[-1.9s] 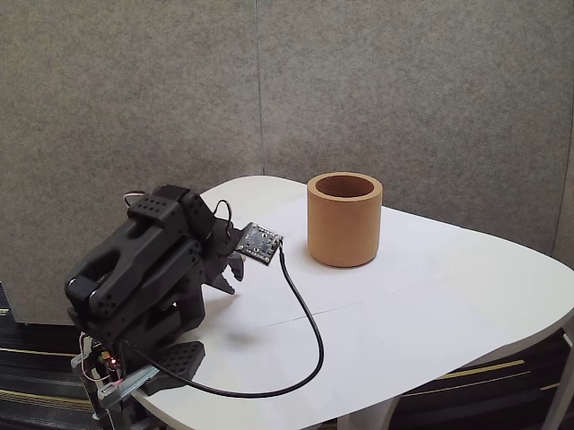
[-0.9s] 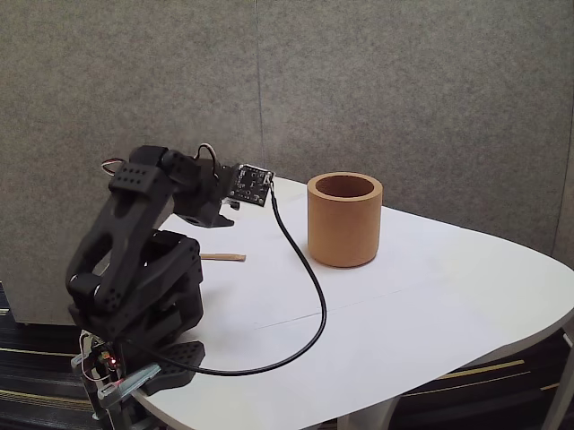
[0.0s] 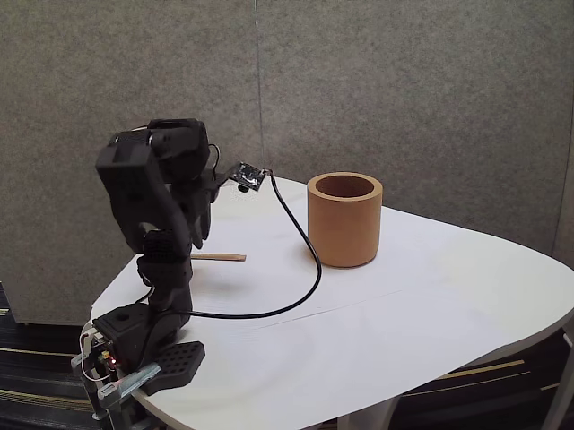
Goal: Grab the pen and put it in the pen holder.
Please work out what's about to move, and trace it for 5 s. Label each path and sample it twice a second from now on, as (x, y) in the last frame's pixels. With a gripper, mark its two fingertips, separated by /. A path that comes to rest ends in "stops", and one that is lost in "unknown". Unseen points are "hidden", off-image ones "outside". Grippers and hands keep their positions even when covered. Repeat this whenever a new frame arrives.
gripper: (198, 244)/(204, 243) (198, 248)/(204, 247) (191, 251)/(197, 250) (192, 253)/(198, 252) (192, 253)/(198, 252) (192, 253)/(228, 249) (190, 265)/(227, 261) (189, 267)/(227, 263) (188, 270)/(226, 267) (189, 264)/(227, 261) (187, 269)/(225, 266)

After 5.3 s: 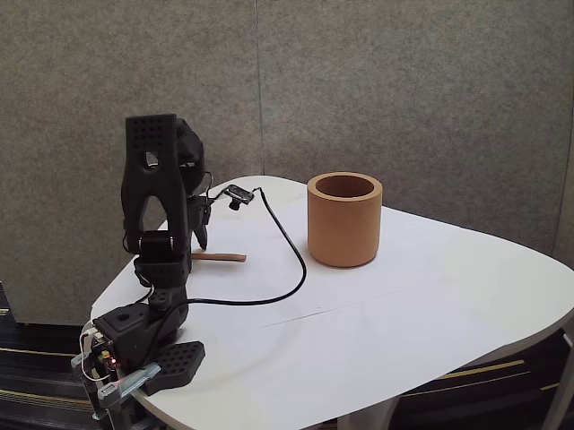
tan pen: (199, 256) (199, 256) (198, 258) (198, 256) (223, 228) (274, 175) (324, 121) (350, 104) (361, 112) (360, 137) (355, 153)
gripper: (186, 271)/(225, 269) (181, 279)/(219, 276) (183, 276)/(183, 276) (184, 274)/(184, 274) (214, 223)/(214, 223) (232, 121)/(232, 120) (306, 119)/(306, 119) (347, 93)/(347, 93) (355, 122)/(355, 122) (356, 146)/(356, 146) (349, 171)/(349, 171)

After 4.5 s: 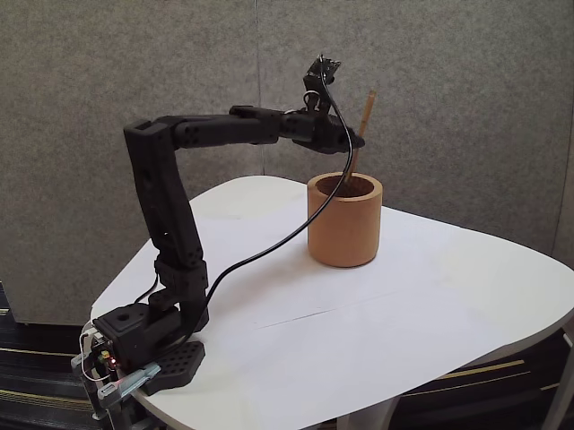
tan pen: (360, 137) (355, 153) (350, 169) (350, 170) (350, 171) (351, 201) stops
gripper: (356, 146)/(356, 146) (349, 171)/(349, 171) (347, 175)/(347, 175) (346, 177)/(346, 177) (347, 177)/(347, 175) (350, 178)/(360, 145) (356, 140)/(362, 107) (333, 69)/(338, 38) (299, 131)/(327, 111) (253, 255)/(288, 257) (234, 298)/(269, 303)

